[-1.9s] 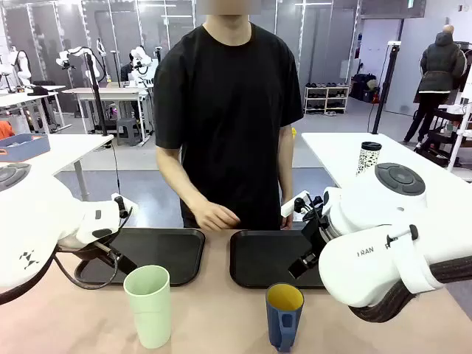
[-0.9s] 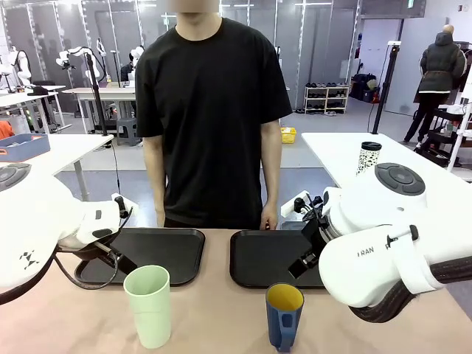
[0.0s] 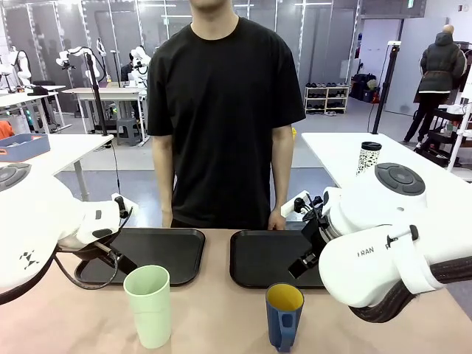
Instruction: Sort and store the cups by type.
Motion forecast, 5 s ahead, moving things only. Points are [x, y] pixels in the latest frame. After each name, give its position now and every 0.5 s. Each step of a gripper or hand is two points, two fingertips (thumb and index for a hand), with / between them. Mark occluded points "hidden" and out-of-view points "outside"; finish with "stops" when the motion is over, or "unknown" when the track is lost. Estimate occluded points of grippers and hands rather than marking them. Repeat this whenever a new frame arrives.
hand on the left: [170, 230]/[167, 239] [169, 229]/[167, 238] [169, 229]/[167, 238] [169, 229]/[167, 238] [169, 229]/[167, 238] [169, 229]/[167, 238] [170, 228]/[167, 237] [163, 206]/[154, 210] [171, 169]/[151, 182] [179, 214]/[155, 242] [178, 212]/[155, 240]
hand on the right: [270, 229]/[277, 236] [266, 229]/[273, 236] [266, 229]/[273, 236] [266, 229]/[273, 236] [266, 229]/[272, 235] [265, 229]/[272, 235] [265, 229]/[271, 235] [267, 229]/[273, 235] [263, 226]/[268, 232] [255, 220]/[256, 225] [257, 220]/[259, 225]
robot's left gripper: [134, 273]/[110, 257] [134, 273]/[110, 257] [127, 249]/[105, 230] [135, 213]/[106, 198] [139, 211]/[110, 197] [115, 215]/[89, 200] [88, 231]/[63, 220] stops
robot's right gripper: [318, 255]/[293, 273] [318, 255]/[293, 273] [331, 229]/[307, 251] [338, 189]/[305, 209] [335, 196]/[299, 210] [357, 203]/[323, 219] [381, 224]/[350, 236] [376, 231]/[346, 242] stops

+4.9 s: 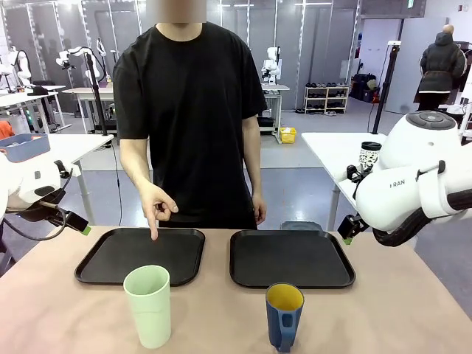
hand on the left: [176, 211]/[154, 239] [183, 214]/[159, 242] [187, 217]/[161, 245] stops
hand on the right: [257, 219]/[258, 224] [260, 225]/[263, 230] [268, 228]/[273, 234] stops
robot's left gripper: [87, 232]/[62, 223] [87, 232]/[62, 223] [87, 232]/[62, 223] [65, 237]/[53, 216] [47, 242]/[53, 213] [48, 242]/[53, 213] [39, 263]/[52, 234] [28, 298]/[50, 268] [49, 310]/[71, 279] [76, 303]/[98, 274] [80, 308]/[107, 278]

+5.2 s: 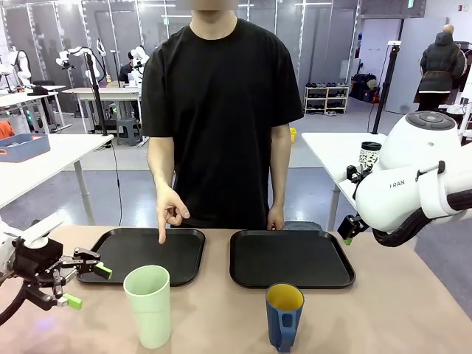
robot's left gripper: [82, 306]/[110, 277] [82, 307]/[109, 278] [96, 323]/[123, 292] [120, 306]/[141, 278] [121, 306]/[141, 278] [125, 312]/[146, 284] [129, 318]/[151, 289] [136, 324]/[160, 296] [146, 322]/[170, 294] [151, 325]/[176, 297] [159, 317]/[177, 296]

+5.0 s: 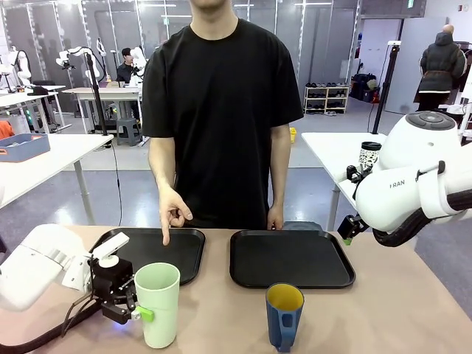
light green plastic cup: [158, 303] [143, 288] [129, 274] [116, 262] [116, 263] [116, 264] [117, 264] [117, 264] [121, 251] [126, 234] [130, 222]
hand on the left: [191, 218]/[165, 244] [181, 224]/[168, 240] [172, 228]/[169, 237] [170, 229]/[167, 237] [161, 206]/[155, 213] [153, 184]/[143, 189] [151, 117]/[133, 109] [159, 179]/[140, 201] [164, 192]/[146, 220] [170, 194]/[152, 222] [174, 196]/[155, 223]
hand on the right: [268, 229]/[274, 235] [267, 229]/[273, 236] [267, 229]/[273, 236] [265, 229]/[271, 236] [265, 229]/[272, 236] [266, 229]/[272, 236] [263, 229]/[268, 235] [258, 223]/[261, 230] [259, 224]/[263, 230] [261, 227]/[266, 232] [263, 229]/[268, 234]
robot's left gripper: [159, 317]/[177, 296] [153, 316]/[175, 291] [123, 285]/[145, 260] [114, 276]/[135, 250] [114, 277]/[136, 252] [114, 277]/[136, 252] [114, 277]/[136, 252] [114, 277]/[136, 252] [114, 277]/[136, 251] [121, 255]/[140, 232] [132, 227]/[148, 209]

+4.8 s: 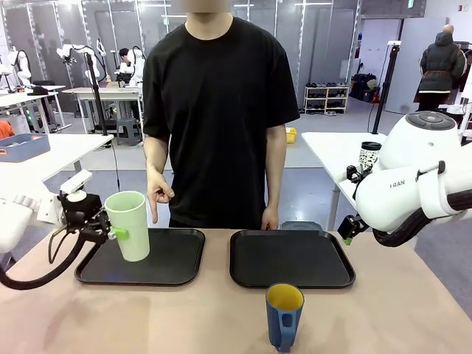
light green plastic cup: [130, 224] [131, 220] [132, 215] [132, 222] [134, 230] [137, 234] stops
hand on the left: [173, 195]/[155, 223] [174, 196]/[156, 223] [175, 196]/[157, 223] [176, 196]/[158, 222] [177, 195]/[159, 222] [179, 196]/[161, 222] [179, 196]/[162, 222] [180, 196]/[162, 222] [181, 196]/[164, 222] [180, 197]/[163, 222] [177, 209]/[163, 227]
robot's left gripper: [129, 237]/[145, 217] [133, 221]/[148, 203] [133, 222]/[148, 204] [132, 231]/[146, 213] [135, 241]/[148, 223] [138, 244]/[151, 226] [139, 245]/[152, 227] [139, 244]/[152, 227] [137, 243]/[150, 226] [137, 245]/[151, 228] [133, 245]/[146, 228]

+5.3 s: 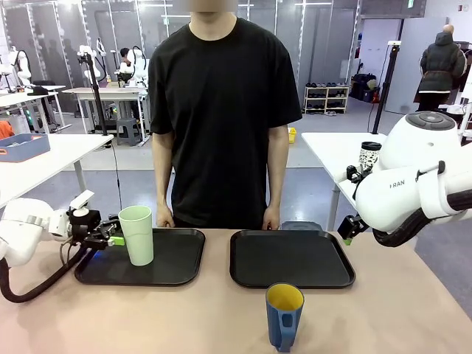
hand on the right: [264, 228]/[270, 234] [263, 228]/[269, 234] [263, 228]/[269, 234] [263, 228]/[269, 234] [248, 161]/[257, 159] [253, 130]/[271, 136] [244, 202]/[266, 233] [243, 203]/[264, 234] [242, 204]/[262, 235] [242, 205]/[261, 237] [242, 206]/[261, 239]
robot's left gripper: [125, 242]/[138, 225] [100, 238]/[112, 221] [88, 235]/[99, 218] [87, 236]/[99, 219] [87, 236]/[99, 219] [48, 236]/[62, 212] [16, 262]/[38, 235] [16, 267]/[38, 241] stops
robot's right gripper: [376, 231]/[346, 242] [376, 231]/[346, 242] [376, 231]/[346, 242] [376, 231]/[346, 242] [376, 231]/[346, 242] [376, 231]/[346, 242] [376, 231]/[346, 242] [376, 231]/[346, 242] [376, 231]/[346, 242] [364, 220]/[344, 241] [374, 208]/[371, 237]

